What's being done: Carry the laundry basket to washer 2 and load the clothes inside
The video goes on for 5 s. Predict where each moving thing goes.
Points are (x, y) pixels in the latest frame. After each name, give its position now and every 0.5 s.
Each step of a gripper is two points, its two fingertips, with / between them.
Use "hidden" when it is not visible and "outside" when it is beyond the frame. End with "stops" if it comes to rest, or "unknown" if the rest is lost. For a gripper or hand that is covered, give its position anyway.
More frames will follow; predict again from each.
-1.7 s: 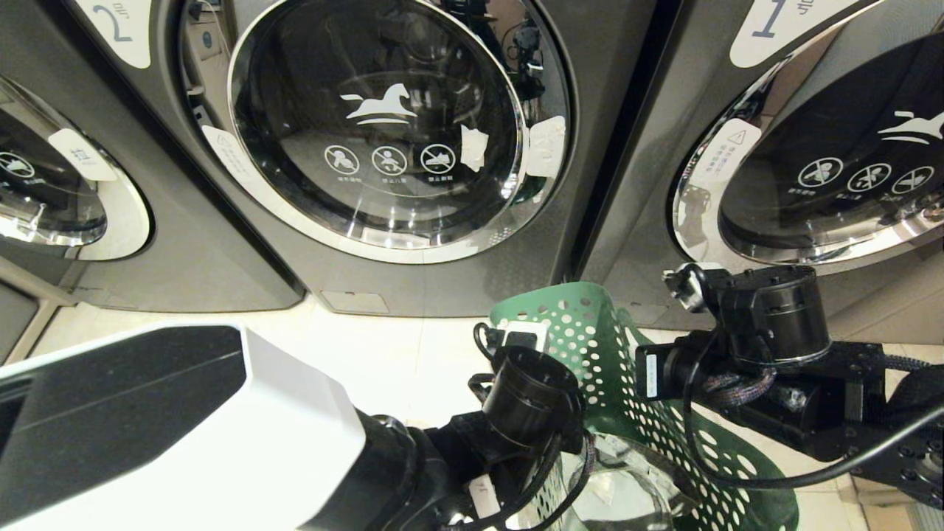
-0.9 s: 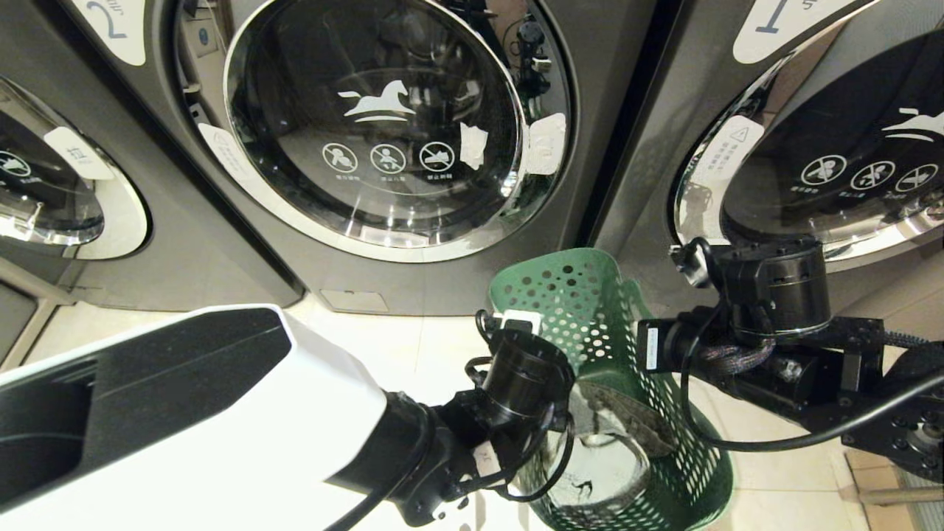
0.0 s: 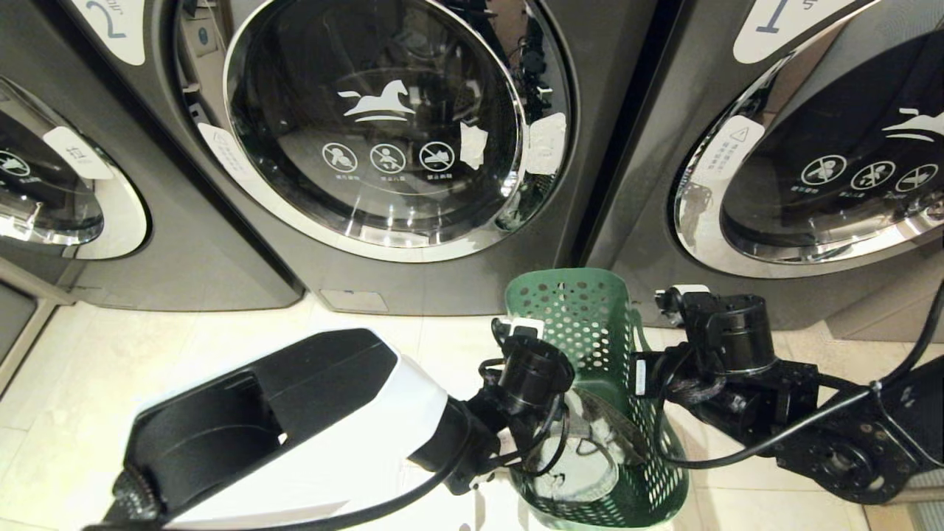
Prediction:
green perforated laundry basket: (588, 398) (577, 391) (570, 386) (567, 382) (565, 379) (565, 379) (565, 379) (565, 379) (575, 380) (592, 381) (604, 381)
gray garment: (578, 440) (556, 431) (544, 421) (543, 410) (539, 404) (537, 403) (537, 403) (537, 403) (542, 401) (554, 401) (565, 404)
robot's left gripper: (538, 377)/(541, 377) (531, 363)/(533, 364) (529, 371)/(532, 372) (516, 370)/(539, 376) (496, 369)/(539, 381) (491, 353)/(543, 365) (478, 329)/(535, 340) (460, 320)/(518, 329) (454, 317)/(513, 325) stops
robot's right gripper: (639, 354)/(645, 354) (620, 359)/(625, 359) (613, 366)/(618, 365) (601, 370)/(629, 366) (610, 387)/(661, 378) (619, 380)/(681, 363) (618, 383)/(682, 368) (632, 369)/(663, 364) (658, 370)/(660, 370) (672, 357)/(675, 357) (684, 346)/(686, 346)

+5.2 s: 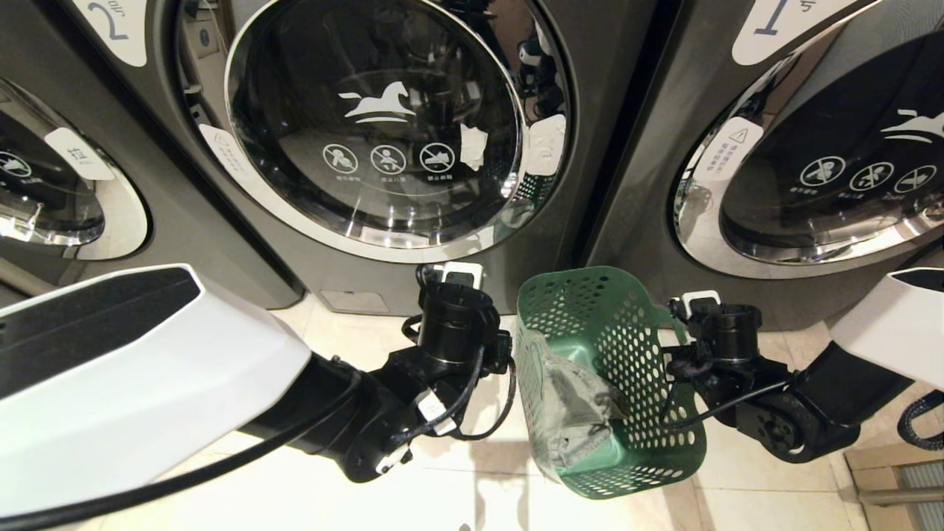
robot's left gripper: (452, 319)/(511, 328) (452, 320)/(511, 329) (424, 344)/(484, 354) (281, 365)/(349, 362) (118, 447)/(210, 429) outside outside outside outside outside outside
robot's right gripper: (694, 346)/(696, 346) (695, 351)/(698, 351) (679, 348)/(682, 347) (747, 411)/(751, 411) (822, 440)/(825, 440) (871, 526)/(875, 526) outside outside outside outside outside

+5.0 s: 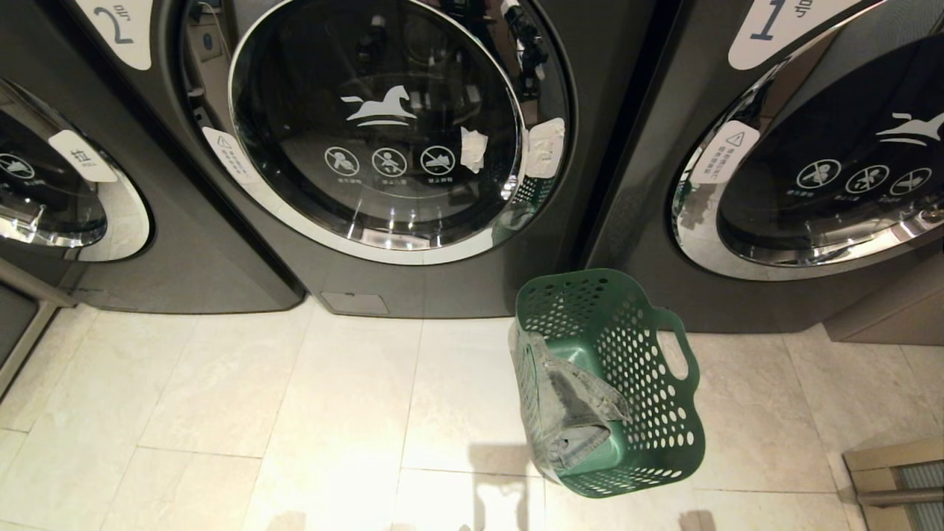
green perforated laundry basket: (608, 382) (613, 382) (614, 382) (614, 382) (614, 382) (614, 382) (611, 386) (606, 398) (599, 417) (596, 438) (592, 457)
gray garment: (568, 406) (573, 407) (574, 407) (574, 407) (574, 407) (574, 407) (572, 412) (568, 425) (566, 445) (565, 467) (563, 487)

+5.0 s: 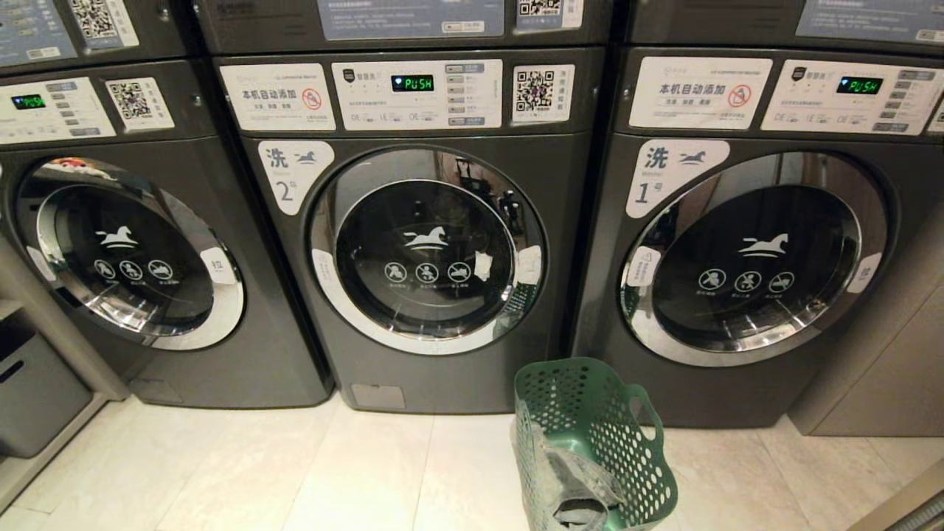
green perforated laundry basket: (592, 457) (592, 460) (592, 460) (578, 460) (560, 460) (531, 459) (484, 459) (458, 460) (455, 464) (454, 475) (453, 488)
gray garment: (563, 487) (563, 491) (563, 491) (553, 491) (538, 490) (516, 488) (476, 488) (454, 490) (453, 493) (452, 505) (450, 518)

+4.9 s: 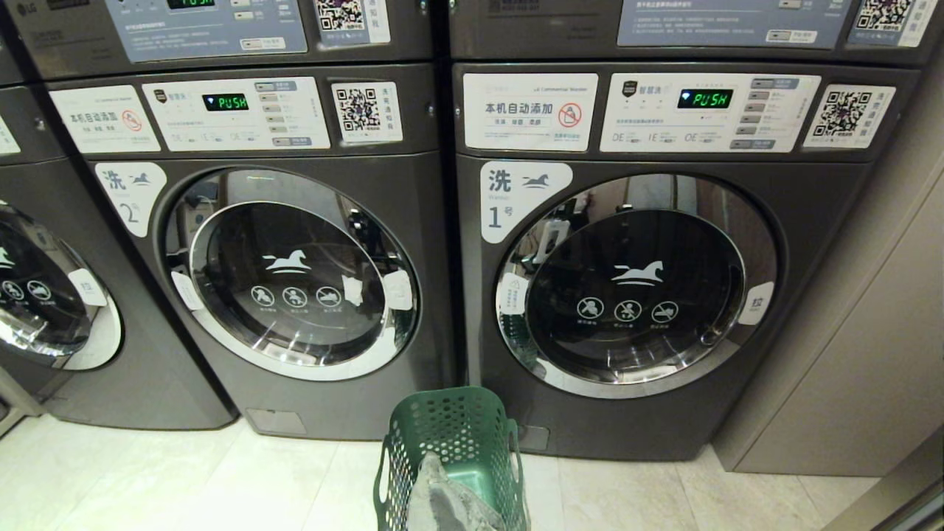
green perforated laundry basket: (453, 488) (453, 488) (453, 488) (453, 488) (453, 488) (453, 488) (452, 483) (451, 478) (449, 461) (448, 450) (447, 445)
gray garment: (450, 518) (450, 518) (450, 518) (450, 518) (450, 518) (450, 517) (450, 512) (450, 506) (449, 488) (448, 476) (448, 472)

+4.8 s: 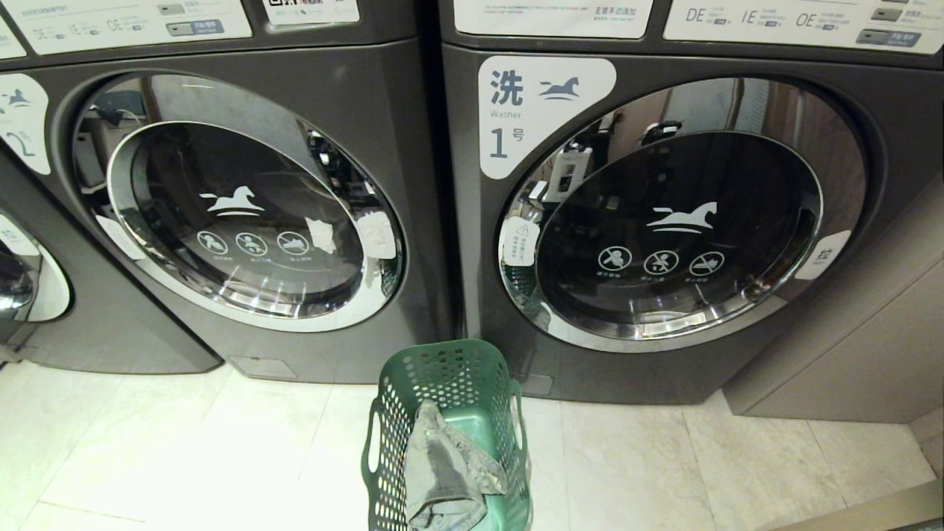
robot's left gripper: outside outside (36, 429)/(38, 431) (268, 342)/(274, 342) (314, 301)/(345, 306) (326, 262)/(362, 280) (332, 267)/(366, 289) (332, 254)/(367, 276) (335, 242)/(371, 262) (350, 239)/(385, 259) (358, 237)/(392, 257)

